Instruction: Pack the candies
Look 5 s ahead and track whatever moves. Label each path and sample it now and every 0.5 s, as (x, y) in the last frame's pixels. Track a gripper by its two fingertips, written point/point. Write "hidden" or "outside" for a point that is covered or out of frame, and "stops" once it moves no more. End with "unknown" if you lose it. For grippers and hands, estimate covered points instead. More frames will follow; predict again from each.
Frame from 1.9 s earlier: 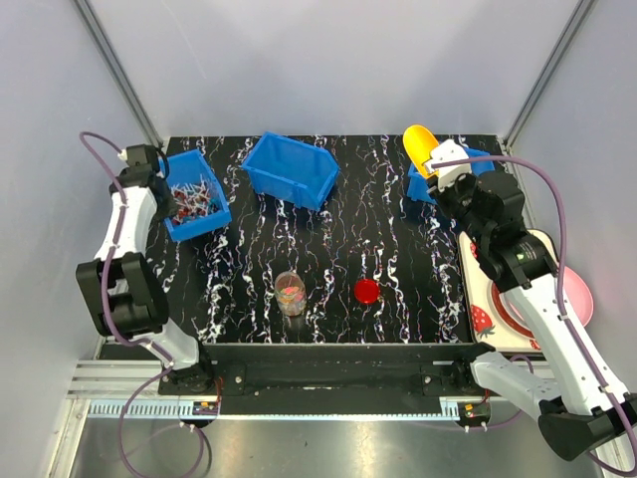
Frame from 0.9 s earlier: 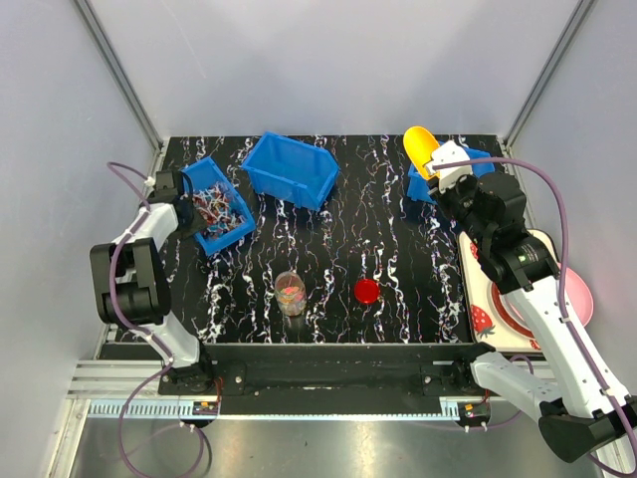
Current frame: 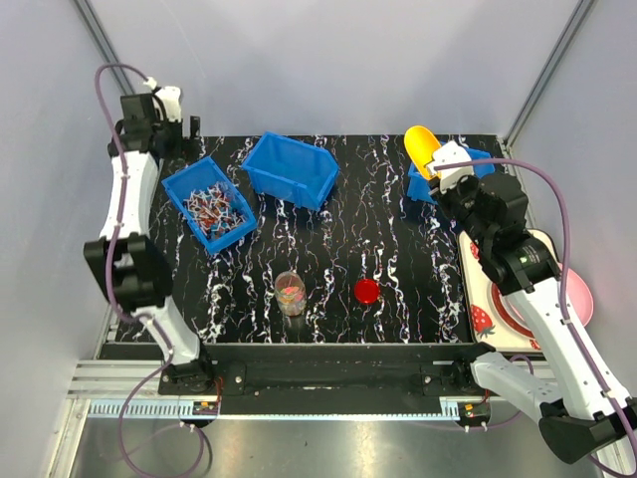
blue bin of lollipops: (209, 205) (209, 205) (211, 206) (225, 207) (232, 213) (235, 216) (240, 218) (243, 215) (246, 210) stops
yellow scoop: (431, 164) (432, 163) (426, 166) (392, 171) (365, 170) (337, 174) (315, 172) (303, 184) (297, 179) (296, 179) (295, 203)
robot's left gripper: (162, 149)/(197, 152) (170, 169)/(197, 182) (176, 181)/(193, 189) (184, 197)/(190, 199) (190, 228)/(197, 229) (193, 233)/(197, 234) (200, 234)/(202, 234) (204, 222)/(205, 222) (212, 232)/(213, 231) stops
robot's right gripper: (438, 183)/(449, 177) (440, 183)/(450, 177) (433, 185)/(443, 179) (402, 186)/(410, 177) (374, 182)/(380, 173) (346, 183)/(351, 173) (327, 180)/(330, 170) (307, 204)/(308, 195) (310, 179)/(314, 168) (307, 185)/(310, 175) (310, 210)/(311, 200)

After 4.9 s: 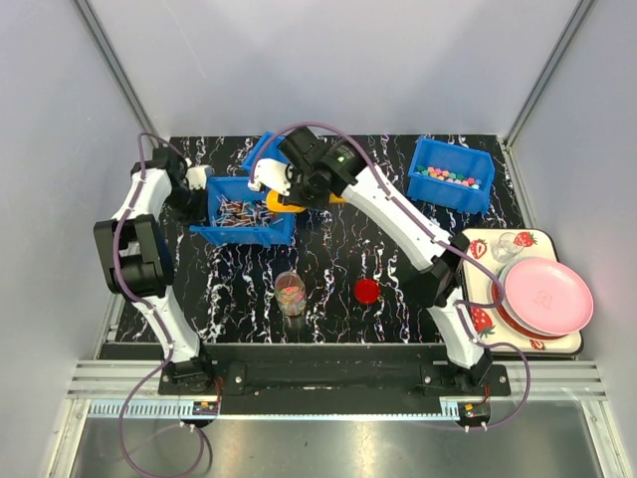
blue bin of lollipops: (247, 211) (252, 212) (260, 213) (267, 215) (267, 216) (261, 214) (256, 212) (251, 211) (246, 213) (242, 213) (238, 212)
yellow scoop: (301, 199) (283, 212) (271, 219) (266, 221) (262, 219) (258, 215) (254, 210) (261, 197) (288, 191) (306, 211) (318, 240)
robot's left gripper: (210, 233)/(211, 233) (216, 234)/(217, 234) (219, 233)/(221, 233) (230, 229)/(231, 229) (227, 229)/(228, 229) (221, 229)/(222, 229) (218, 232)/(220, 232) (216, 234)/(217, 234) (211, 238)/(212, 238) (202, 238)/(203, 238) (199, 237)/(201, 237)
robot's right gripper: (312, 206)/(313, 196) (312, 216)/(312, 207) (310, 216)/(309, 207) (297, 220)/(296, 211) (280, 223)/(279, 214) (271, 223)/(271, 215) (265, 217)/(266, 209) (268, 203)/(270, 196) (293, 192)/(295, 182) (337, 247)/(337, 237) (340, 275)/(339, 265)

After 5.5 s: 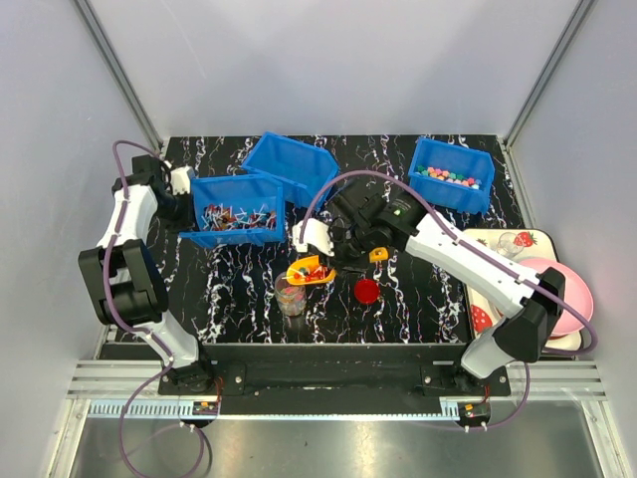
blue bin of lollipops: (235, 211) (235, 211) (236, 211) (236, 211) (236, 211) (245, 216) (250, 217) (254, 218) (257, 217) (250, 210) (248, 206)
yellow scoop: (328, 266) (330, 267) (331, 267) (331, 268) (321, 241) (282, 202) (272, 209) (265, 217) (258, 224) (255, 219) (259, 210)
robot's left gripper: (198, 236)/(200, 236) (199, 236)/(200, 235) (199, 236)/(200, 236) (200, 236)/(201, 236) (200, 235)/(201, 235) (204, 235)/(205, 235) (204, 235)/(206, 235) (205, 230)/(206, 230) (213, 231)/(215, 232) (207, 233)/(208, 233) (207, 226)/(209, 226)
robot's right gripper: (341, 272)/(340, 263) (342, 275)/(341, 265) (343, 272)/(342, 263) (345, 269)/(343, 259) (340, 239)/(339, 228) (310, 192)/(309, 182) (310, 209)/(307, 200) (300, 211)/(297, 202) (271, 228)/(269, 219) (262, 233)/(262, 225) (266, 218)/(267, 210)

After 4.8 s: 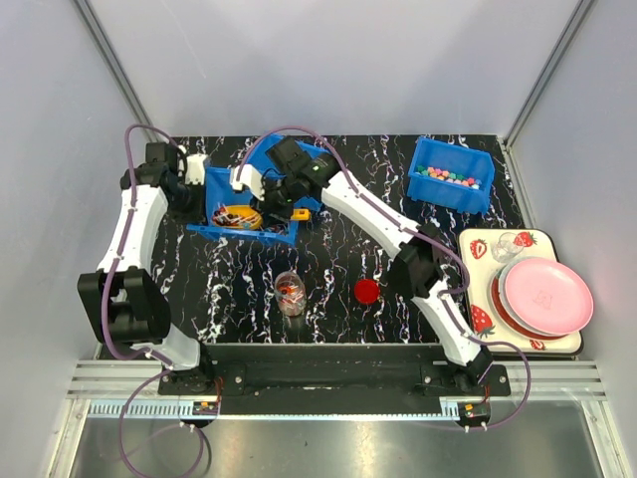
blue bin of lollipops: (247, 206) (248, 207) (249, 208) (250, 209) (250, 210) (250, 212) (245, 209) (231, 198) (231, 201) (232, 204) (233, 207)
yellow scoop: (254, 216) (264, 203) (272, 203) (276, 208) (281, 208) (286, 208) (303, 217) (327, 248) (330, 270) stops
robot's left gripper: (206, 226)/(207, 226) (208, 228)/(209, 228) (207, 228)/(208, 228) (209, 231)/(210, 231) (209, 232)/(211, 232) (209, 232)/(211, 232) (201, 231)/(203, 231) (190, 223)/(192, 223) (190, 225)/(191, 224) (191, 229)/(193, 229) (192, 232)/(194, 231)
robot's right gripper: (265, 225)/(266, 217) (272, 211)/(273, 203) (286, 207)/(288, 199) (287, 219)/(288, 212) (288, 223)/(290, 217) (298, 220)/(300, 212) (317, 228)/(318, 219) (344, 260)/(343, 250) (344, 278)/(343, 269) stops

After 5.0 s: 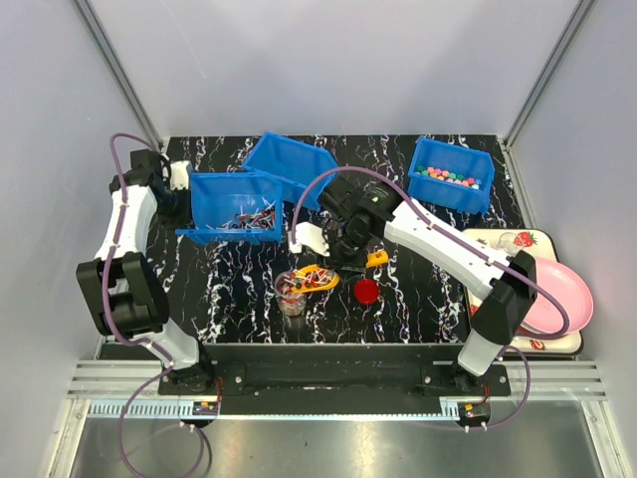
blue bin of lollipops: (233, 207) (233, 207) (233, 209) (233, 210) (232, 210) (232, 210) (232, 211) (232, 214) (232, 217) (231, 222) (233, 235)
yellow scoop: (331, 273) (331, 271) (331, 270) (331, 270) (329, 268) (327, 266) (327, 263) (321, 264) (325, 253) (332, 238) (326, 229)
robot's left gripper: (193, 231)/(194, 231) (192, 231)/(193, 231) (193, 233)/(194, 233) (193, 234)/(194, 234) (192, 234)/(194, 234) (192, 235)/(193, 235) (192, 236)/(193, 236) (193, 238)/(194, 238) (192, 239)/(193, 238) (192, 245)/(194, 245) (195, 259)/(196, 259)
robot's right gripper: (345, 279)/(344, 270) (345, 276)/(344, 267) (345, 273)/(344, 264) (347, 276)/(345, 267) (342, 271)/(341, 262) (342, 269)/(341, 260) (341, 266)/(339, 256) (338, 265)/(336, 255) (339, 267)/(337, 257) (348, 240)/(347, 229) (340, 234)/(341, 223)

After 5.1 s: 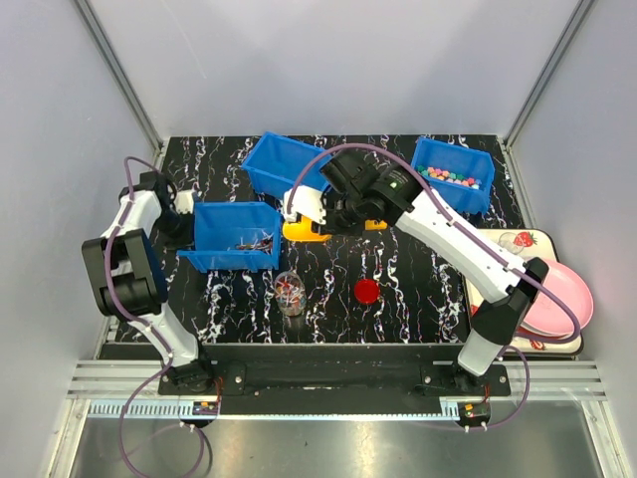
yellow scoop: (325, 228) (316, 227) (309, 224) (306, 217) (302, 208) (299, 202) (298, 199) (302, 201) (307, 202) stops
robot's left gripper: (194, 259)/(196, 259) (193, 257)/(199, 257) (168, 222)/(199, 220) (220, 189)/(239, 198) (259, 184)/(266, 191) (280, 191)/(281, 193) (281, 189)/(281, 190) (285, 193)/(285, 193) (286, 199)/(286, 199) (281, 193)/(282, 195) (278, 192)/(278, 195)
robot's right gripper: (339, 234)/(340, 223) (329, 236)/(330, 227) (322, 231)/(324, 221) (320, 228)/(322, 218) (316, 216)/(319, 206) (316, 206)/(319, 197) (317, 205)/(320, 196) (316, 208)/(320, 195) (318, 210)/(321, 200) (316, 207)/(319, 197) (319, 212)/(322, 202)

